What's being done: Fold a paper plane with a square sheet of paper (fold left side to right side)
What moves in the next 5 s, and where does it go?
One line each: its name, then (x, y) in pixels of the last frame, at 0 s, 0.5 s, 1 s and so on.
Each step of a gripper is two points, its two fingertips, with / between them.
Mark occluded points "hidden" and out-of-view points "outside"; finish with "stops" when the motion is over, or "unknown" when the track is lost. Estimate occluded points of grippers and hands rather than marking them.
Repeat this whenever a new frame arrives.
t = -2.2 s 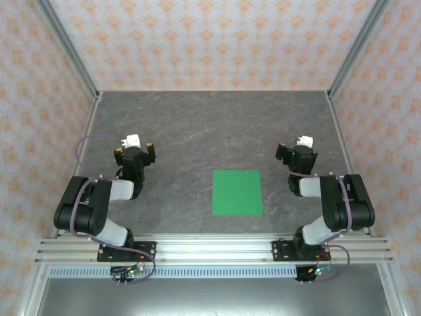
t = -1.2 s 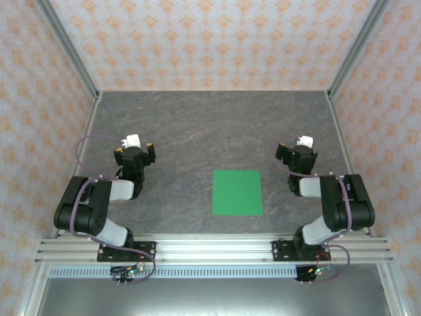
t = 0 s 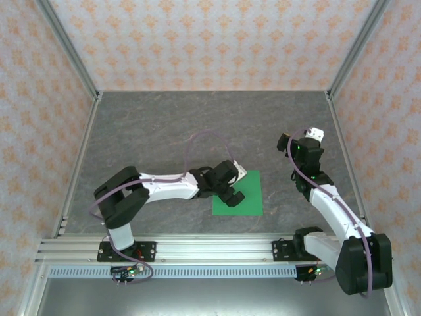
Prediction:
green square paper sheet: (237, 192) (237, 192) (231, 181) (225, 171) (226, 171) (226, 171) (226, 171) (224, 171) (222, 167) (226, 155) (229, 110)
robot's left gripper: (224, 178)/(240, 195) (229, 179)/(244, 195) (221, 167)/(237, 181) (212, 160)/(228, 173) (208, 169)/(226, 173) (209, 177)/(227, 178) (209, 176)/(227, 175) (209, 176)/(226, 175) (185, 156)/(202, 151) (177, 148)/(190, 140) (183, 121)/(190, 114)
robot's right gripper: (287, 136)/(310, 145) (286, 136)/(309, 145) (285, 137)/(308, 145) (276, 134)/(298, 142) (235, 139)/(252, 144) (227, 148)/(244, 152) (224, 154)/(242, 157) (226, 159)/(239, 160) (226, 163)/(231, 164) (231, 143)/(233, 145) (232, 97)/(233, 99)

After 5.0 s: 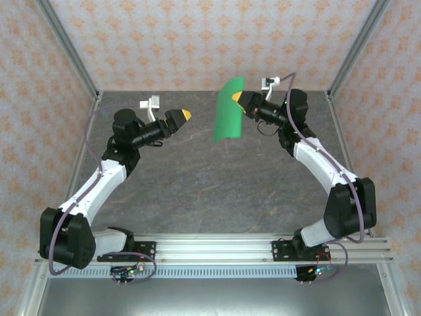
green square paper sheet: (229, 110) (208, 103) (202, 112) (211, 136) (214, 160) (214, 162) (217, 162) (220, 163) stops
robot's left gripper: (183, 121)/(190, 115) (190, 107)/(194, 104) (190, 108)/(190, 108) (199, 133)/(199, 133) (202, 155)/(202, 155) (203, 156)/(209, 153) (215, 154)/(223, 149) (216, 157)/(223, 153) (216, 157)/(222, 153) (216, 157)/(222, 153) (207, 158)/(217, 153)
robot's right gripper: (232, 97)/(233, 100) (213, 88)/(213, 89) (215, 97)/(216, 98) (230, 113)/(243, 116) (226, 152)/(230, 154) (226, 158)/(230, 160) (227, 155)/(232, 158) (227, 140)/(233, 145) (224, 145)/(230, 151) (223, 149)/(227, 153) (227, 150)/(227, 151)

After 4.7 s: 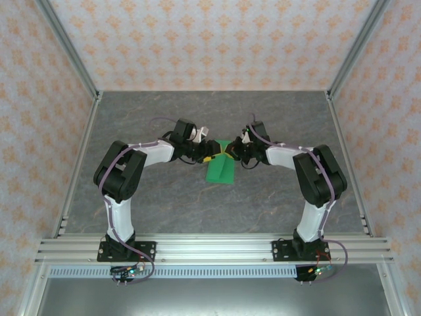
robot's left gripper: (215, 157)/(222, 152) (205, 158)/(215, 154) (209, 160)/(218, 157) stops
robot's right gripper: (225, 152)/(225, 152) (229, 154)/(230, 154) (230, 155)/(231, 155) (232, 150)/(240, 155) (238, 147)/(248, 152) (238, 148)/(248, 152) (238, 148)/(248, 152) (236, 149)/(245, 153) (235, 149)/(243, 153) (234, 151)/(241, 155) (234, 152)/(240, 155)

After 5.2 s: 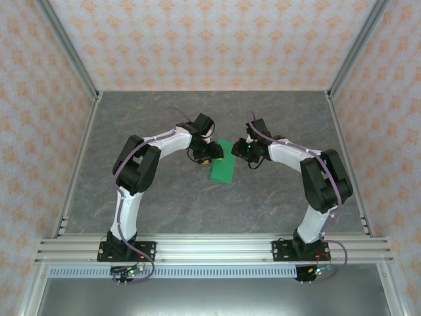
robot's left gripper: (210, 162)/(220, 159) (210, 162)/(220, 159) (210, 162)/(221, 159) (208, 151)/(217, 149) (220, 158)/(224, 157) (216, 162)/(219, 161) (216, 162)/(218, 162) (216, 162)/(218, 162) (216, 163)/(218, 163) (213, 176)/(215, 176) (212, 189)/(214, 189)
robot's right gripper: (234, 152)/(239, 155) (231, 158)/(233, 158) (231, 159)/(232, 159) (231, 159)/(233, 160) (231, 159)/(233, 160) (231, 159)/(233, 160) (228, 152)/(229, 152) (220, 146)/(222, 146) (221, 148)/(223, 149) stops

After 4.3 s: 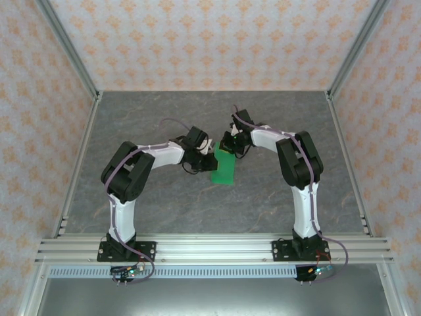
robot's left gripper: (215, 170)/(217, 169) (213, 189)/(215, 189) (222, 161)/(224, 161) (220, 169)/(222, 169) (220, 170)/(222, 170) (220, 170)/(222, 170) (220, 162)/(222, 161) (219, 158)/(221, 157) (216, 149)/(218, 149) (215, 138)/(217, 137) (192, 132)/(194, 131)
robot's right gripper: (221, 149)/(222, 150) (221, 149)/(223, 150) (221, 149)/(222, 150) (221, 148)/(223, 149) (228, 134)/(231, 136) (224, 172)/(225, 172) (227, 175)/(228, 175) (227, 175)/(228, 175) (228, 175)/(229, 175) (228, 173)/(229, 174) (231, 174)/(234, 174)

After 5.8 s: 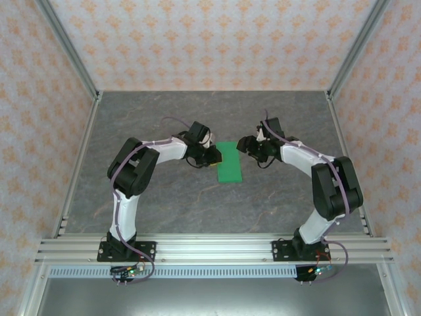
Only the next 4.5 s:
robot's left gripper: (219, 162)/(221, 162) (218, 163)/(221, 162) (218, 163)/(221, 162) (218, 163)/(220, 162) (218, 163)/(220, 162) (217, 163)/(221, 161) (214, 159)/(224, 162) (228, 173)/(240, 182) (228, 172)/(240, 182) (232, 174)/(235, 177)
robot's right gripper: (239, 148)/(249, 154) (234, 151)/(244, 157) (233, 143)/(242, 148) (234, 164)/(244, 169) (233, 168)/(242, 173) (231, 163)/(238, 168) (230, 154)/(235, 158) (228, 152)/(233, 156) stops

